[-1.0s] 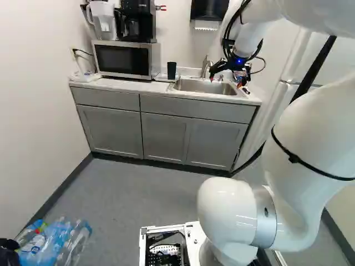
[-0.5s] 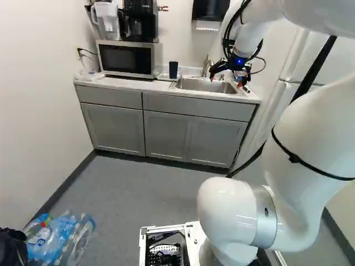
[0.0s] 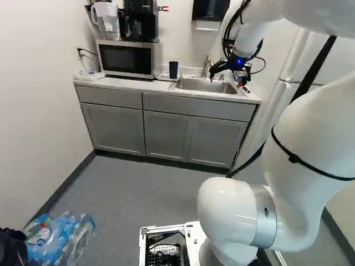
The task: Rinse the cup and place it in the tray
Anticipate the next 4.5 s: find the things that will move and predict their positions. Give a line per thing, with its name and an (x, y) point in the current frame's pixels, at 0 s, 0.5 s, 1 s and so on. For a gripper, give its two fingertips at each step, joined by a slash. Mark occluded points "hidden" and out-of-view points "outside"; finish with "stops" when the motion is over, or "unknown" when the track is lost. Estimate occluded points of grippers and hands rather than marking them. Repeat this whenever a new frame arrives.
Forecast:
black two-finger gripper with red tips: (211, 82)/(237, 88) (210, 83)/(236, 89) (208, 86)/(232, 93) (203, 92)/(225, 97) (198, 97)/(220, 103) (191, 104)/(215, 109) (187, 110)/(212, 114) (183, 116)/(211, 120) (182, 119)/(210, 123) (181, 121)/(209, 124)

